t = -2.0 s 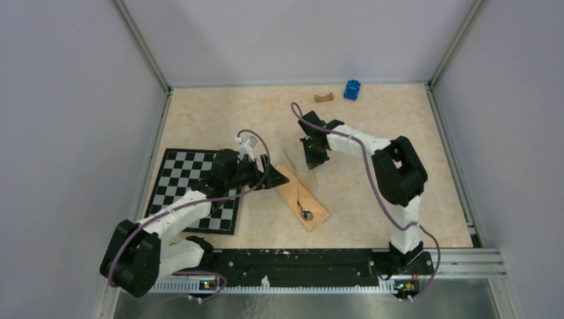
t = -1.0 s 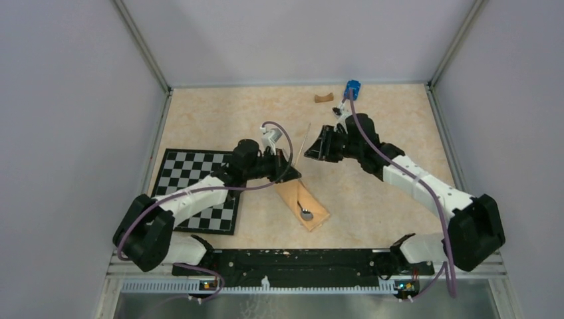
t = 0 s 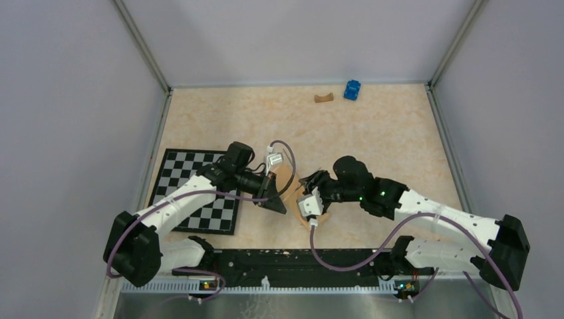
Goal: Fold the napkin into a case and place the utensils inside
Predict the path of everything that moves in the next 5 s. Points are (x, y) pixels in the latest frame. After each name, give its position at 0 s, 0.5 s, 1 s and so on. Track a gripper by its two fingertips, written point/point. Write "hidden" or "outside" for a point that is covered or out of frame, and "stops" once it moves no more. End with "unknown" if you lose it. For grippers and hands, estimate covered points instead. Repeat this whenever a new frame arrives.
first thin chopstick: (301, 187) (302, 190) (318, 203) (325, 212) (318, 211) (303, 199) (298, 193) stops
second thin chopstick: (294, 167) (294, 167) (294, 167) (294, 167) (294, 167) (294, 167) (294, 167) (294, 167) (294, 167) (294, 167) (312, 162)
robot's left gripper: (286, 211)/(286, 211) (284, 210)/(286, 212) (271, 186)/(282, 184) (277, 188)/(281, 186) (277, 192)/(279, 192) (277, 194)/(279, 193) (276, 194)/(278, 193) (274, 188)/(277, 187) (265, 187)/(274, 186) (261, 189)/(272, 188) (262, 191)/(275, 190)
robot's right gripper: (302, 191)/(299, 182) (301, 190)/(301, 190) (322, 204)/(322, 204) (325, 214)/(325, 214) (317, 211)/(317, 211) (305, 201)/(305, 201) (299, 196)/(300, 196) (303, 184)/(312, 178) (292, 161)/(298, 158) (294, 168)/(296, 167) (307, 165)/(307, 165)

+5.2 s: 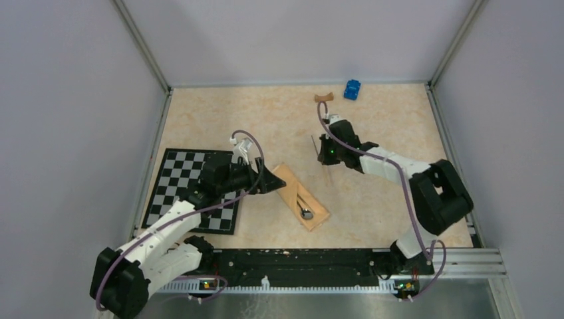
second thin chopstick: (321, 159) (316, 148) (316, 157) (298, 182) (301, 194) (304, 197) (307, 200) (312, 204) (322, 209) (319, 208) (309, 201)
robot's left gripper: (275, 184)/(286, 183) (306, 178)/(315, 179) (316, 177)/(316, 177) (294, 201)/(294, 201) (289, 222)/(289, 222) (289, 224)/(289, 224) (286, 219)/(290, 223) (268, 193)/(280, 190) (279, 191)/(283, 188) (279, 194)/(283, 192) (278, 195)/(282, 193)
robot's right gripper: (319, 159)/(319, 159) (316, 149)/(316, 149) (316, 154)/(317, 155) (317, 191)/(322, 175) (299, 209)/(294, 198) (297, 210)/(295, 205) (299, 209)/(299, 208) (315, 198)/(315, 198) (318, 205)/(318, 205) (314, 202)/(314, 202) (306, 196)/(306, 196)

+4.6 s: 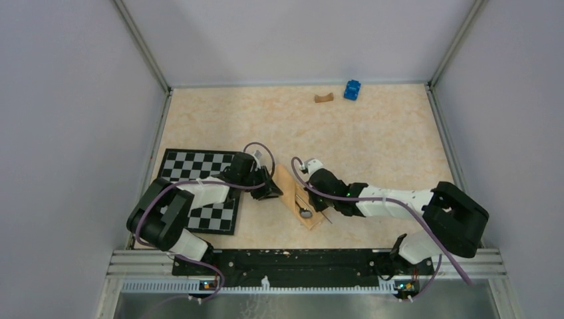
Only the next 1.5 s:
second thin chopstick: (316, 207) (307, 199) (301, 195) (299, 192)
robot's right gripper: (311, 200)/(311, 200) (303, 195)/(303, 195) (296, 188)/(296, 188) (293, 192)/(307, 183)

